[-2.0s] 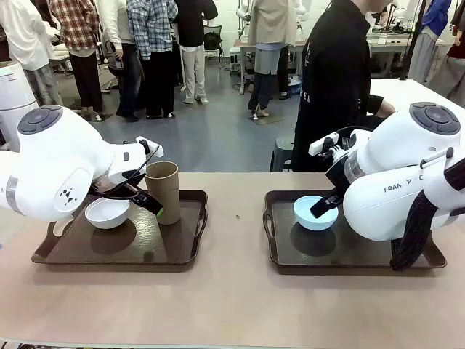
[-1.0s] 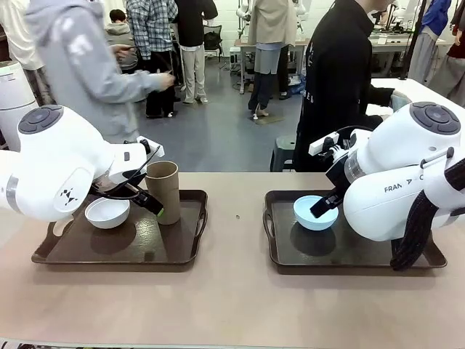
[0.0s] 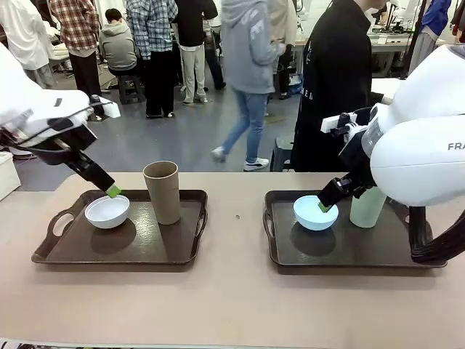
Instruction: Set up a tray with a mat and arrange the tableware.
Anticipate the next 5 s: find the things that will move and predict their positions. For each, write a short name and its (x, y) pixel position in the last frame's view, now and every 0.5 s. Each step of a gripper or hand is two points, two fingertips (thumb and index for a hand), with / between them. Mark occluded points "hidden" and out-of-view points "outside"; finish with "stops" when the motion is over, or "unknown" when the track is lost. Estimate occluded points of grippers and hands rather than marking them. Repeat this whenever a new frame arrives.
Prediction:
teal cloth mat: hidden hidden (403, 105) (403, 98) (400, 108) (383, 119) (340, 133) (339, 140) (338, 148) (337, 153) (335, 153)
hand on the left: outside outside (413, 106)/(417, 111) (414, 98)/(416, 103) (405, 110)/(401, 114) (375, 119)/(371, 124) (319, 124)/(317, 131) (316, 131)/(313, 137) (314, 137)/(310, 143) (311, 142)/(306, 148) (310, 141)/(304, 148)
hand on the right: (389, 102)/(395, 104) (395, 106)/(404, 109) (401, 97)/(411, 97) (399, 88)/(411, 87) (392, 97)/(404, 99) (378, 107)/(389, 111) (354, 123)/(360, 125) (358, 130)/(365, 134) (363, 138)/(369, 144) (366, 144)/(372, 151) (364, 144)/(371, 151)
robot's left gripper: (118, 194)/(97, 177) (128, 189)/(106, 175) (115, 175)/(98, 174) (86, 148)/(79, 173) (89, 201)/(81, 231) (75, 171)/(73, 203) (63, 150)/(65, 182) stops
robot's right gripper: (352, 195)/(322, 208) (348, 192)/(318, 201) (378, 174)/(350, 167) (391, 160)/(395, 126) (426, 206)/(440, 160) (425, 200)/(439, 154) (425, 194)/(442, 150) stops

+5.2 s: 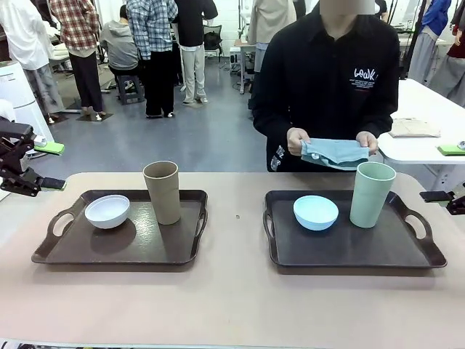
teal cloth mat: (334, 153) (322, 147) (319, 144) (317, 138) (322, 132) (323, 137) (314, 140) (316, 137) (321, 136) (325, 133) (333, 118)
hand on the left: (309, 141)/(304, 148) (296, 132)/(292, 139) (293, 128)/(289, 135) (291, 129)/(287, 136) (295, 129)/(293, 138) (309, 115)/(307, 127) (319, 104)/(313, 116) (320, 107)/(315, 114) (304, 106)/(303, 112) (280, 106)/(276, 111) (280, 91)/(277, 97)
hand on the right: (363, 144)/(370, 151) (349, 139)/(356, 146) (344, 137)/(351, 145) (337, 126)/(346, 133) (330, 106)/(340, 111) (322, 103)/(331, 106) (320, 100)/(325, 108) (323, 96)/(327, 104) (335, 99)/(341, 105) (359, 94)/(369, 98) (376, 81)/(385, 84)
robot's left gripper: (63, 153)/(65, 185) (69, 107)/(62, 126) (119, 96)/(100, 98) (142, 101)/(124, 103) (236, 102)/(210, 103) (226, 103)/(199, 104) (283, 129)/(249, 133) (275, 123)/(242, 129) (280, 148)/(247, 155) (284, 158)/(251, 166) (308, 171)/(274, 179)
robot's right gripper: (423, 196)/(439, 153) (458, 132)/(463, 93) (450, 113)/(425, 92) (434, 140)/(418, 130) (432, 140)/(433, 137) (424, 146)/(441, 148) (427, 169)/(461, 179) (420, 155)/(445, 167) (404, 164)/(425, 178) (400, 161)/(420, 176) (386, 169)/(406, 184)

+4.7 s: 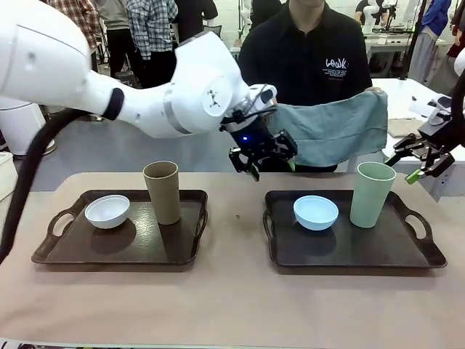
light blue bowl: (315, 212) (315, 212) (315, 212) (315, 212) (315, 212) (315, 212) (315, 212) (315, 212) (317, 209) (321, 201) (331, 169)
light green cup: (371, 194) (371, 194) (371, 194) (371, 194) (371, 194) (370, 194) (369, 193) (366, 193) (365, 193) (372, 184) (403, 159)
teal cloth mat: (327, 131) (338, 109) (323, 118) (313, 122) (324, 129) (323, 129) (317, 123) (304, 123) (300, 125) (300, 125) (309, 130)
hand on the left: (275, 105)/(271, 110) (283, 82)/(280, 89) (300, 68)/(298, 75) (318, 65)/(313, 71) (320, 79)/(314, 85) (310, 86)/(305, 91) (299, 80)/(295, 85) (304, 76)/(300, 82) (307, 79)/(302, 83) (304, 84)/(300, 89) (278, 96)/(274, 100)
hand on the right: (368, 90)/(379, 93) (382, 76)/(389, 78) (361, 92)/(361, 97) (334, 93)/(330, 100) (323, 81)/(320, 88) (340, 83)/(338, 89) (347, 87)/(345, 93) (332, 80)/(331, 86) (315, 82)/(315, 88) (315, 85)/(313, 91) (341, 83)/(339, 90)
robot's left gripper: (292, 169)/(260, 178) (313, 173)/(279, 180) (318, 174)/(285, 180) (317, 182)/(284, 188) (318, 190)/(285, 195) (315, 193)/(283, 198) (310, 206)/(280, 209) (307, 212)/(286, 214) (300, 212)/(295, 213) (301, 206)/(300, 206) (308, 171)/(306, 171)
robot's right gripper: (388, 167)/(408, 181) (386, 171)/(406, 186) (386, 174)/(406, 188) (377, 182)/(400, 194) (369, 188)/(392, 199) (360, 193)/(383, 204) (358, 192)/(381, 203) (356, 193)/(376, 203) (361, 199)/(365, 202) (360, 186)/(381, 197) (389, 154)/(413, 172)

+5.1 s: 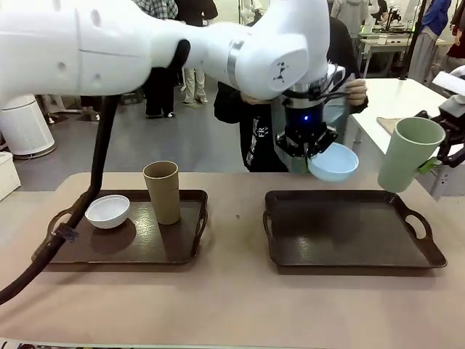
light blue bowl: (333, 161) (336, 154) (337, 155) (337, 154) (337, 154) (337, 154) (337, 154) (337, 154) (337, 154) (336, 158) (332, 178)
light green cup: (410, 153) (421, 148) (421, 152) (421, 151) (421, 151) (421, 151) (421, 151) (421, 151) (421, 151) (418, 155) (407, 174)
teal cloth mat: (311, 131) (323, 137) (338, 187) (350, 217) (351, 235) stops
hand on the left: (271, 98)/(267, 103) (262, 105)/(261, 112) (272, 185)/(271, 192) (276, 220)/(273, 233) (271, 216)/(262, 232) (263, 189)/(255, 201) (264, 180)/(254, 192) (278, 164)/(273, 173) (303, 155)/(301, 162) (311, 154)/(309, 162) (321, 152)/(322, 159)
hand on the right: (347, 83)/(345, 89) (407, 97)/(403, 105) (425, 184)/(429, 191) (448, 227)/(462, 236) (425, 220)/(441, 233) (394, 190)/(403, 196) (376, 174)/(382, 177) (347, 155)/(346, 161) (319, 150)/(316, 157) (322, 149)/(319, 156) (324, 147)/(327, 157)
robot's left gripper: (309, 165)/(307, 165) (311, 157)/(309, 158) (312, 159)/(310, 159) (312, 158)/(310, 158) (312, 158)/(310, 158) (312, 158)/(310, 158) (312, 158)/(310, 158) (312, 158)/(310, 158) (312, 158)/(310, 159) (312, 159)/(310, 159) (306, 191)/(304, 191)
robot's right gripper: (395, 152)/(419, 171) (403, 146)/(428, 169) (404, 150)/(429, 172) (404, 150)/(429, 172) (404, 150)/(429, 172) (404, 149)/(429, 172) (404, 149)/(429, 172) (404, 149)/(429, 172) (404, 149)/(429, 172) (404, 150)/(429, 172) (386, 181)/(410, 201)

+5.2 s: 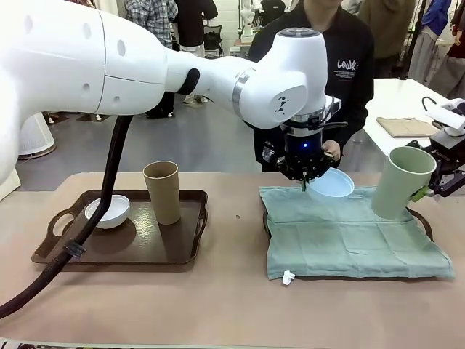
light blue bowl: (330, 185) (327, 197) (323, 212) (319, 216) (316, 217) stops
light green cup: (403, 181) (390, 189) (379, 191) (378, 193) (378, 196) stops
beige cloth mat: (408, 127) (408, 127) (408, 127) (408, 127) (408, 127) (408, 127) (410, 127) (405, 122) (389, 116) (377, 116) (360, 121)
hand on the left: (325, 151)/(327, 157) (322, 148)/(321, 156) (348, 137)/(345, 144) (375, 132)/(373, 138) (400, 128)/(399, 135) (426, 125)/(426, 132) (427, 124)/(427, 131) (419, 120)/(417, 127) (396, 110)/(398, 117) (376, 108)/(377, 116) (349, 112)/(347, 119)
hand on the right: (325, 146)/(331, 157) (321, 140)/(321, 150) (342, 129)/(347, 133) (357, 122)/(364, 125) (370, 117)/(377, 119) (382, 112)/(389, 113) (393, 113)/(402, 113) (391, 109)/(401, 110) (378, 101)/(389, 101) (371, 102)/(383, 103) (362, 107)/(370, 109)
robot's left gripper: (307, 189)/(305, 189) (303, 202)/(302, 202) (303, 215)/(302, 216) (296, 223)/(294, 223) (301, 216)/(293, 217) (304, 221)/(287, 222) (304, 217)/(279, 218) (285, 192)/(259, 192) (236, 166)/(210, 160) (183, 145)/(153, 139) (162, 151)/(132, 142)
robot's right gripper: (387, 179)/(411, 199) (378, 188)/(400, 206) (366, 188)/(386, 205) (368, 192)/(386, 208) (368, 195)/(388, 213) (369, 194)/(390, 212) (383, 192)/(404, 210) (415, 181)/(430, 194) (464, 155)/(464, 165) outside (462, 155)/(439, 160)

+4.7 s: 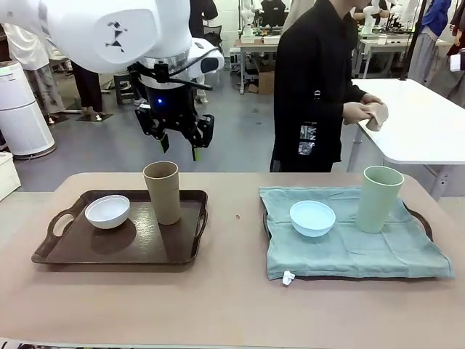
beige cloth mat: (376, 116) (349, 124) (293, 131) (273, 128) (252, 125) (227, 124) (198, 123) (174, 129) (164, 138) (154, 144) (144, 148)
hand on the left: (371, 110)/(371, 116) (333, 113)/(331, 121) (274, 119)/(268, 126) (258, 114)/(257, 119) (242, 109)/(246, 113) (218, 108)/(224, 111) (188, 108)/(194, 111) (163, 113)/(169, 116) (147, 123)/(146, 125) (134, 131)/(127, 133) (122, 135)/(116, 137)
hand on the right: (372, 103)/(383, 104) (356, 111)/(362, 113) (309, 120)/(315, 124) (287, 120)/(293, 126) (265, 121)/(270, 127) (239, 120)/(244, 127) (211, 118)/(216, 125) (189, 123)/(195, 130) (183, 131)/(189, 138) (175, 136)/(183, 142) (165, 139)/(174, 145)
robot's left gripper: (194, 155)/(165, 148) (111, 155)/(78, 144) (85, 161)/(49, 149) (91, 161)/(56, 149) (91, 161)/(56, 149) (81, 128)/(53, 128) (67, 125)/(44, 134) (13, 99)/(12, 130) (13, 92)/(18, 134) (7, 91)/(18, 138) (6, 99)/(11, 146)
robot's right gripper: outside (459, 153)/(425, 156) outside/(428, 155) outside/(429, 156) outside/(430, 155) outside/(438, 130) outside/(457, 114) outside outside outside (464, 143)/outside

